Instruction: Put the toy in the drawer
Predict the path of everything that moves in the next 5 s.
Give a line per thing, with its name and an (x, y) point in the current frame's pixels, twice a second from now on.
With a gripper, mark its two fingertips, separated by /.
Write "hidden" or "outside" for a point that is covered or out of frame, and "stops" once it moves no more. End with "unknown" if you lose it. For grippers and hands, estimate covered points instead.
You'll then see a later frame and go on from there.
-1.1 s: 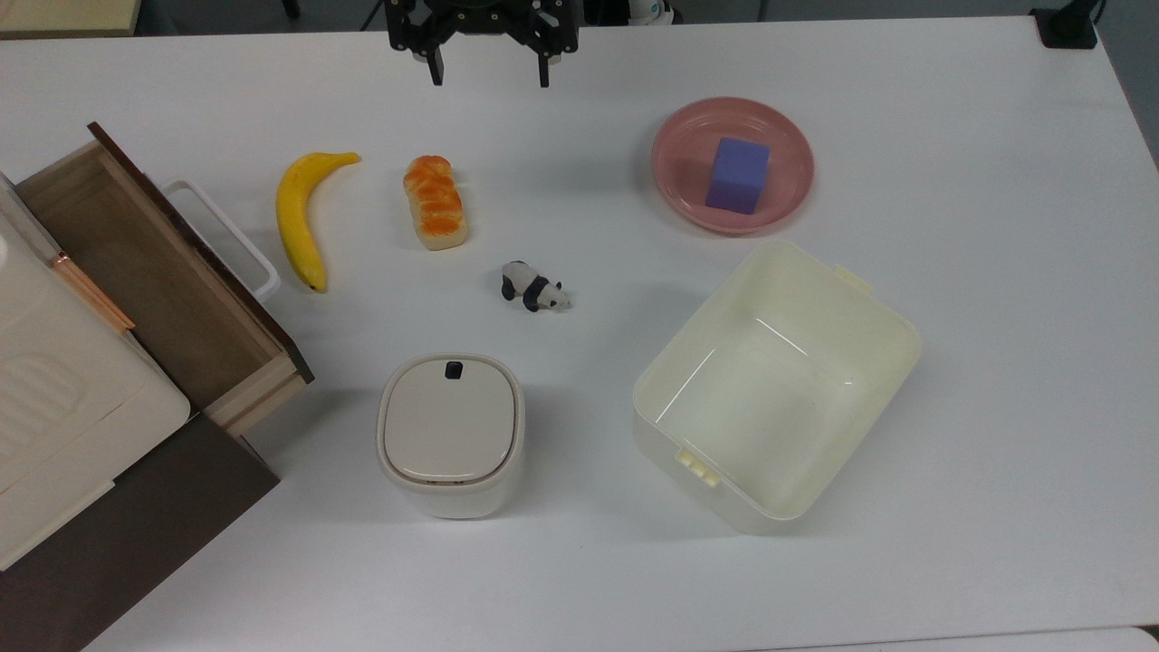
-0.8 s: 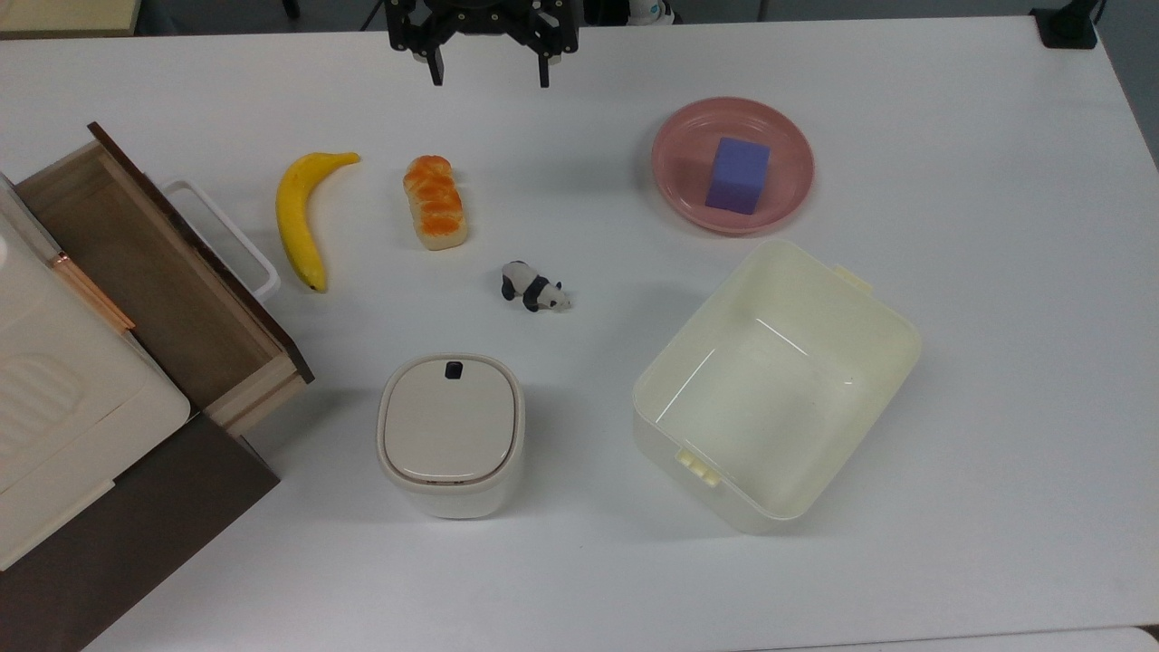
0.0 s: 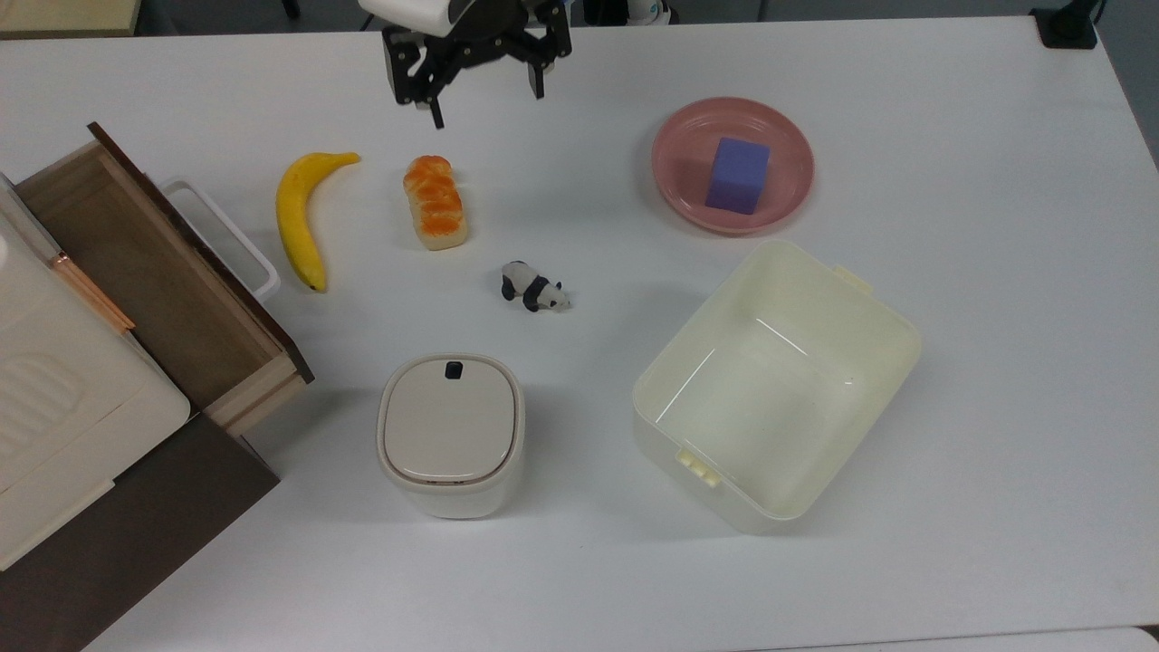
toy panda: (534, 288) (534, 288) (534, 288) (531, 290) (493, 280) (409, 257) (257, 246) (161, 243) hidden hidden hidden
gripper: (440, 122)/(531, 96) (465, 207)/(542, 169) (499, 293)/(562, 252) (505, 304)/(541, 279) (509, 302)/(531, 287) (387, 253)/(418, 243) (223, 228)/(260, 224) (121, 241)/(165, 237) (149, 256)/(241, 253) (340, 268)/(427, 265) (456, 191)/(553, 189)

